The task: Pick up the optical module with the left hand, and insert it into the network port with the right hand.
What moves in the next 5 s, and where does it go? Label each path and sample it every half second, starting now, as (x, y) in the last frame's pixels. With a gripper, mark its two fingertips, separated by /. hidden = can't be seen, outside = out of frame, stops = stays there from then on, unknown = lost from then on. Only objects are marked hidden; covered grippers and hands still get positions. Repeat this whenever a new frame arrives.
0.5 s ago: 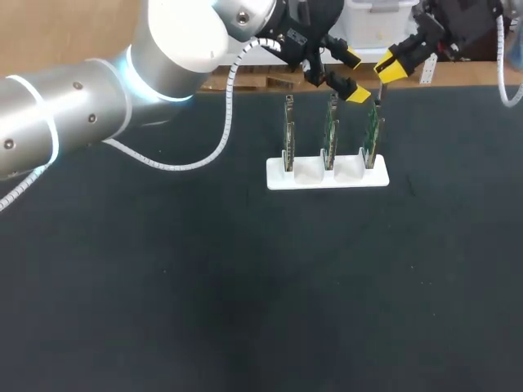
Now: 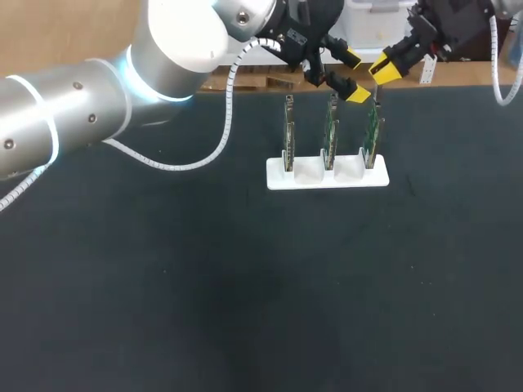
small silver optical module: (376, 88) (377, 90) (378, 91) (379, 92) (377, 91) (377, 92) (377, 92) (377, 93) (378, 95) (378, 96) (377, 101)
robot's right gripper: (375, 79)/(372, 75) (377, 78)/(375, 74) (376, 82)/(374, 78) (377, 84)/(375, 80) (375, 82)/(372, 79) (374, 82)/(372, 78) (375, 83)/(373, 79) (376, 83)/(374, 80) (376, 85)/(374, 81) (375, 86)/(373, 82) (379, 93)/(368, 75)

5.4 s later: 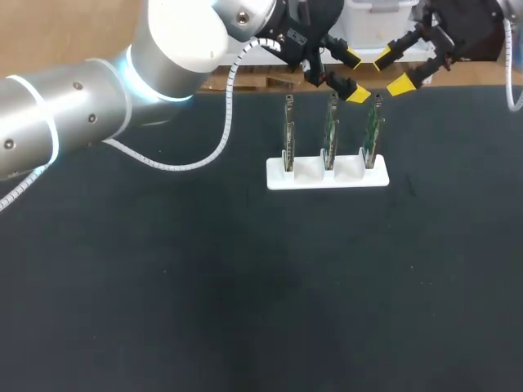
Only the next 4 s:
robot's right gripper: (389, 90)/(376, 67) (387, 84)/(381, 73) (379, 84)/(379, 84) (377, 88)/(376, 88) (376, 91)/(376, 91) (375, 94)/(375, 93) (375, 95)/(375, 95) (376, 90)/(375, 88) (382, 94)/(371, 76)

